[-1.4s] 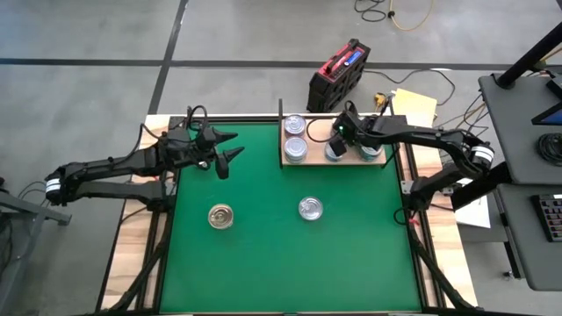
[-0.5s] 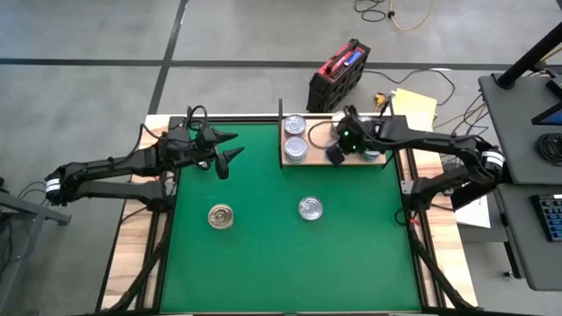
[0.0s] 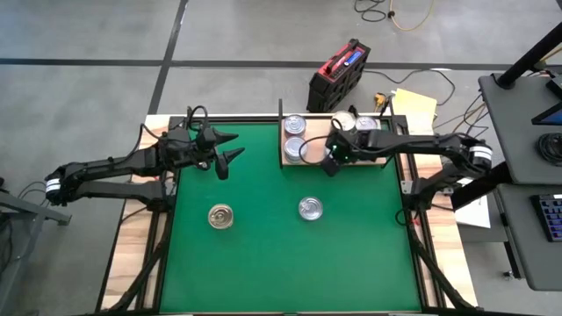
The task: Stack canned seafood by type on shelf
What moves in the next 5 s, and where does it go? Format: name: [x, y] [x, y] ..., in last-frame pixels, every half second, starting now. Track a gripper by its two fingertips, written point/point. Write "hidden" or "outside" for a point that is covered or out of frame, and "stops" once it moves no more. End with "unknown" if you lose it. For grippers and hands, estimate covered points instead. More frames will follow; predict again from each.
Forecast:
robot's left gripper: [239, 137]/[244, 148] [239, 137]/[244, 149] [239, 137]/[244, 149] [239, 137]/[244, 149] [242, 143]/[248, 153] [263, 177]/[265, 187] [276, 204]/[278, 214] [288, 213]/[292, 223] [292, 219]/[296, 227] [297, 212]/[303, 219] [297, 207]/[305, 214]
robot's right gripper: [335, 155]/[335, 155] [337, 157]/[337, 157] [342, 158]/[342, 158] [346, 157]/[346, 157] [342, 153]/[342, 153] [334, 177]/[334, 177] [337, 208]/[337, 208] [337, 214]/[337, 214] [333, 211]/[333, 211] [331, 202]/[331, 202] [325, 207]/[325, 207]

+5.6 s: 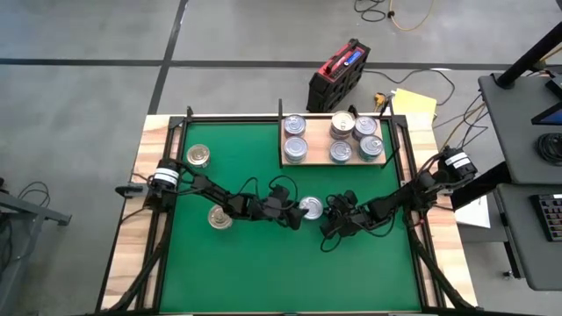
robot's left gripper: [301, 206]/[308, 212] [306, 204]/[312, 211] [310, 207]/[314, 217] [309, 217]/[311, 229] [308, 214]/[312, 224] [301, 206]/[307, 218] [300, 211]/[307, 221] [301, 215]/[305, 222] [303, 217]/[303, 218] [303, 218]/[303, 218] [300, 221]/[300, 221]
robot's right gripper: [321, 211]/[321, 211] [321, 211]/[321, 211] [321, 211]/[321, 211] [321, 209]/[321, 209] [321, 211]/[321, 210] [320, 213]/[320, 212] [326, 217]/[326, 216] [329, 215]/[330, 214] [329, 216]/[332, 210] [323, 219]/[328, 208] [322, 218]/[329, 207]

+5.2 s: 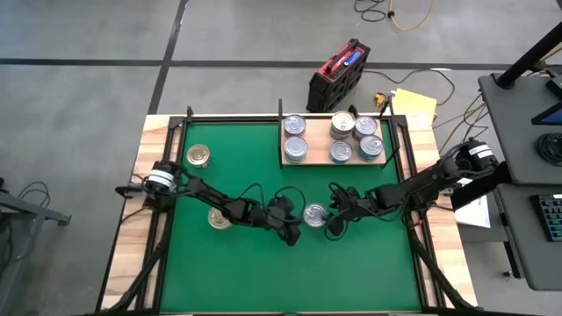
robot's right gripper: [322, 218]/[329, 207] [322, 218]/[329, 207] [323, 219]/[331, 207] [319, 219]/[326, 208] [318, 218]/[325, 209] [313, 221]/[320, 212] stops

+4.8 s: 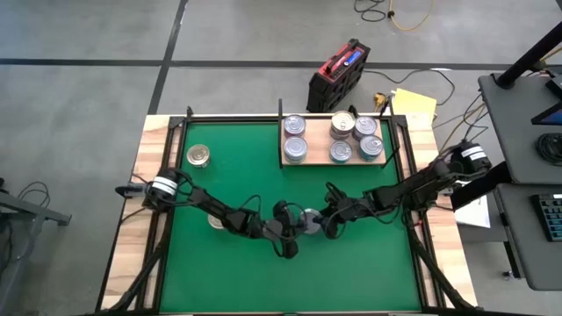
silver-topped seafood can: [310, 221] [317, 224] [316, 223] [311, 217] [310, 215] [311, 213] [309, 212] [306, 210] [306, 209] [308, 206] [311, 202]
robot's left gripper: [306, 226]/[307, 228] [304, 219]/[306, 228] [295, 205]/[294, 215] [302, 202]/[301, 216] [303, 203]/[302, 219] [302, 197]/[302, 212] [303, 200]/[300, 216] [303, 201]/[301, 215] [302, 205]/[302, 212] [303, 201]/[302, 203] [309, 193]/[308, 193]
robot's right gripper: [314, 220]/[316, 216] [320, 221]/[321, 216] [320, 222]/[321, 215] [313, 216]/[314, 208] [313, 214]/[314, 206] [314, 213]/[315, 205] [313, 213]/[315, 205] [310, 211]/[311, 203] [310, 212]/[313, 199] [319, 222]/[319, 204] [321, 209]/[321, 202]

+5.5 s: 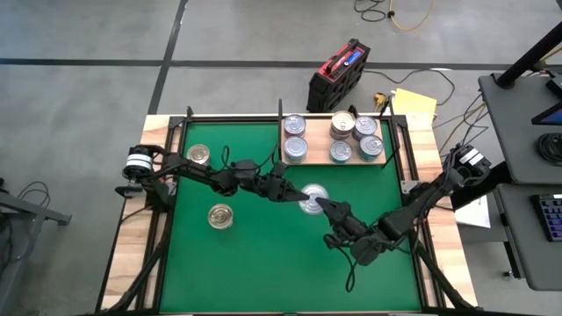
silver-topped seafood can: [313, 199] [322, 192] [331, 187] [327, 179] [322, 167] [319, 164] [319, 159] stops
robot's left gripper: [310, 198]/[309, 198] [310, 194]/[306, 199] [301, 190]/[293, 200] [276, 171]/[277, 180] [270, 168]/[272, 178] stops
robot's right gripper: [318, 202]/[317, 198] [318, 200]/[318, 197] [335, 193]/[336, 186] [328, 185]/[329, 178] [323, 173]/[324, 167] [321, 170]/[321, 163] [321, 164]/[322, 158] [320, 164]/[321, 157] [320, 164]/[321, 157] [319, 166]/[321, 156] [316, 167]/[318, 155]

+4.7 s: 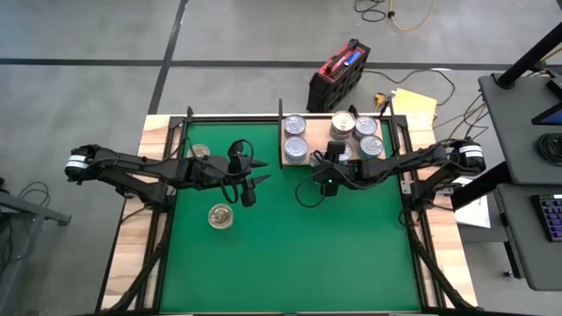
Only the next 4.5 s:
robot's left gripper: [268, 166]/[271, 175] [269, 165]/[271, 174] [269, 165]/[271, 174] [269, 166]/[271, 175] [269, 165]/[271, 174] [269, 166]/[271, 175] [268, 166]/[271, 175] [268, 168]/[271, 177] [267, 188]/[269, 197] [230, 206]/[234, 212]
robot's right gripper: [319, 167]/[320, 157] [316, 164]/[319, 151] [314, 166]/[317, 151] [314, 166]/[316, 159] [320, 165]/[320, 165] [320, 161]/[320, 161] [319, 155]/[319, 155] [317, 163]/[317, 163] [311, 186]/[311, 186] [312, 197]/[312, 197]

